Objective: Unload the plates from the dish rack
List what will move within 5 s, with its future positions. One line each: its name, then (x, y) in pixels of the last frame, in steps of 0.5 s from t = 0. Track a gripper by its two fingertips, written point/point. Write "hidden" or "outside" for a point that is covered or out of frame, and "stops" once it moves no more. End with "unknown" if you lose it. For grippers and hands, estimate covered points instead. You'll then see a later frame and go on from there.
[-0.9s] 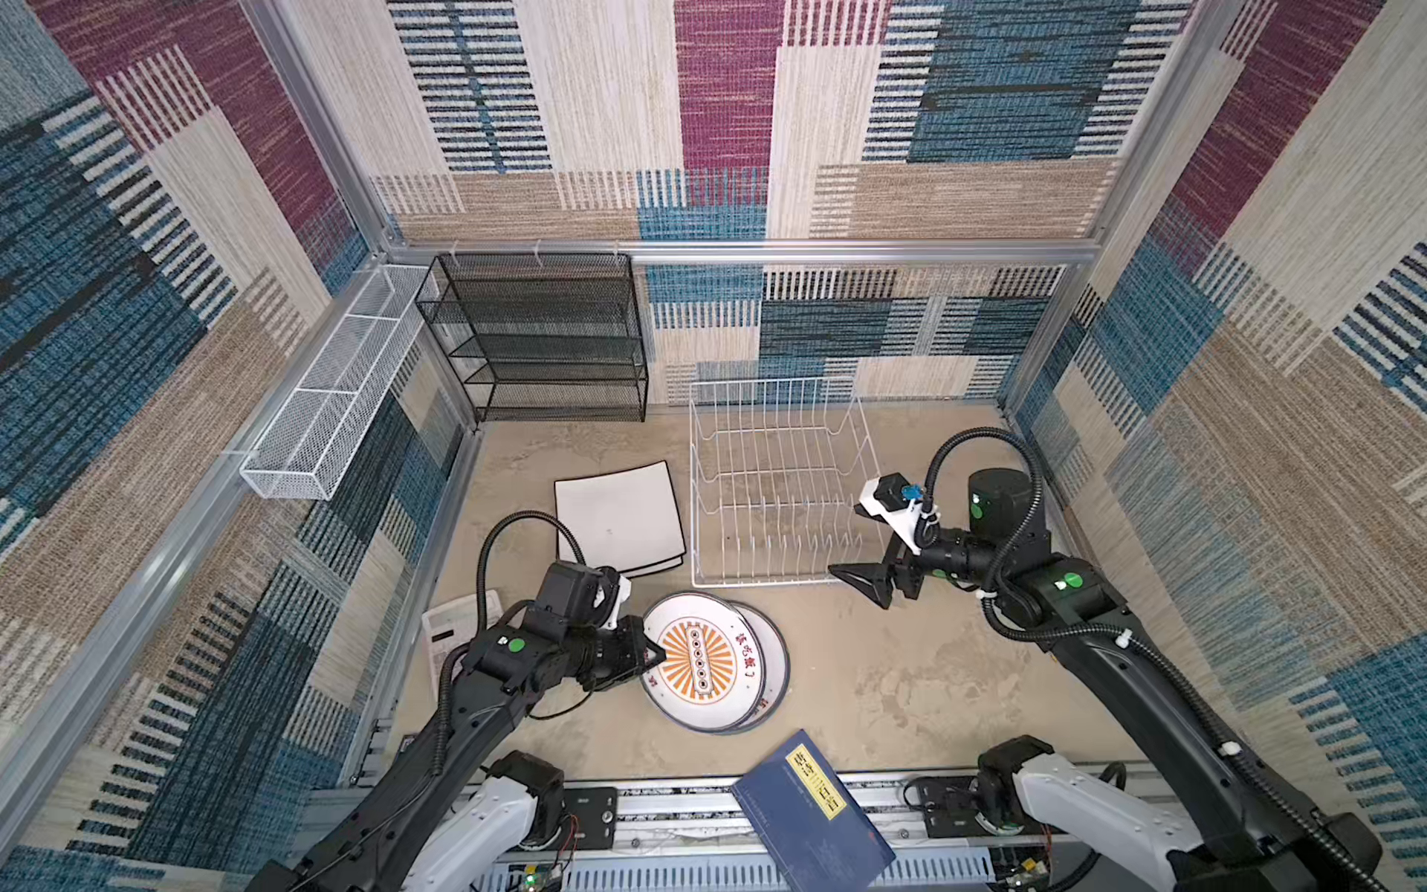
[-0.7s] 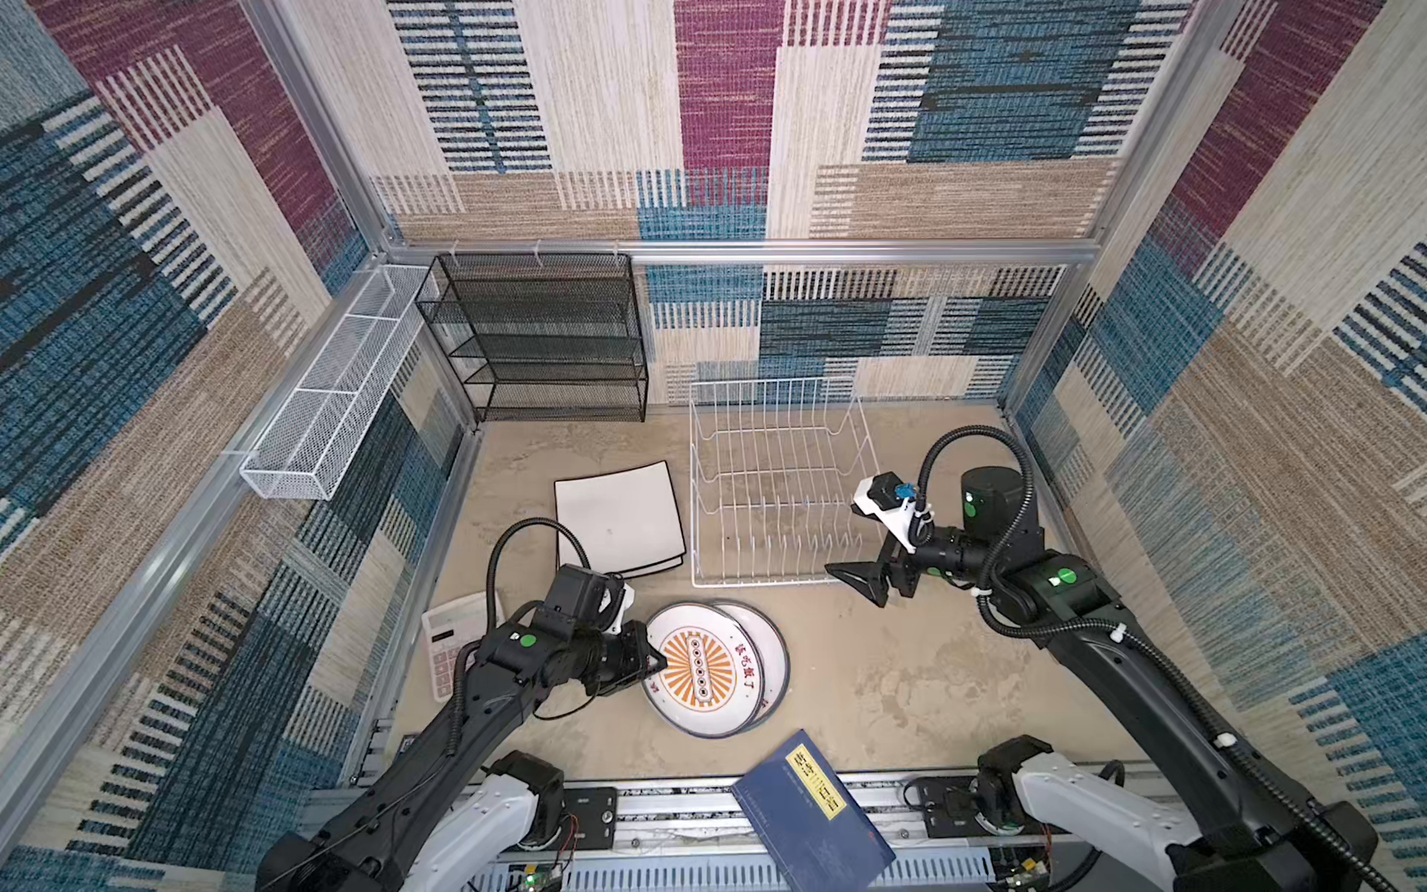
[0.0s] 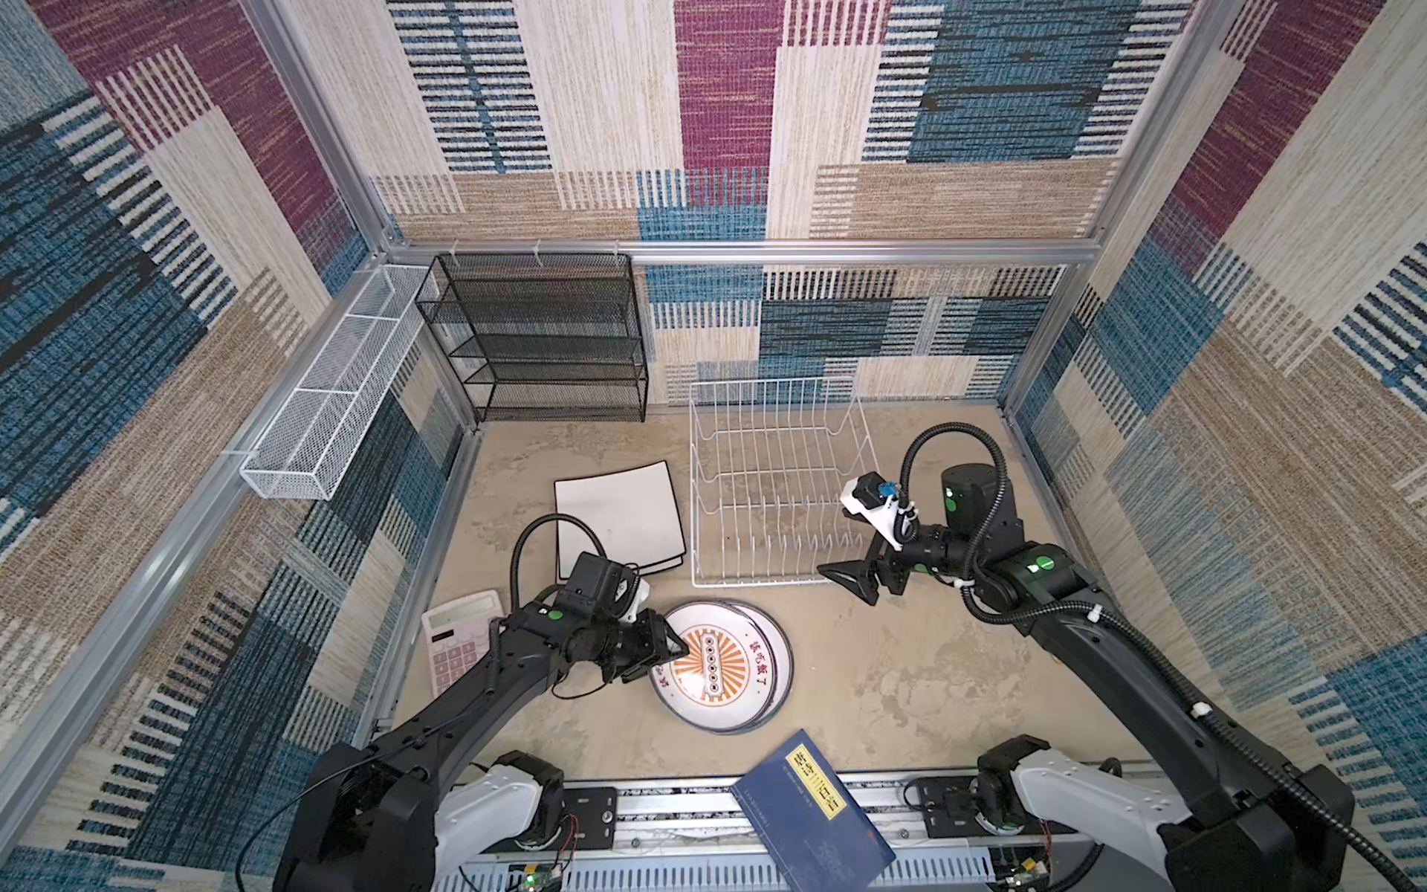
robot's left gripper: (667, 663)/(687, 651) (660, 656)/(682, 645) (666, 657)/(692, 644) (656, 657)/(685, 646) (605, 581)/(666, 571) (542, 574)/(608, 570) (540, 565)/(600, 562) (535, 549)/(595, 544) (532, 553)/(590, 550) (519, 540)/(576, 531) (522, 541)/(578, 532)
robot's right gripper: (819, 568)/(843, 514) (815, 568)/(839, 516) (815, 566)/(839, 514) (814, 565)/(839, 513) (835, 526)/(880, 484) (918, 523)/(981, 519) (938, 545)/(1000, 552) (942, 521)/(1001, 531) (928, 520)/(985, 525) stops

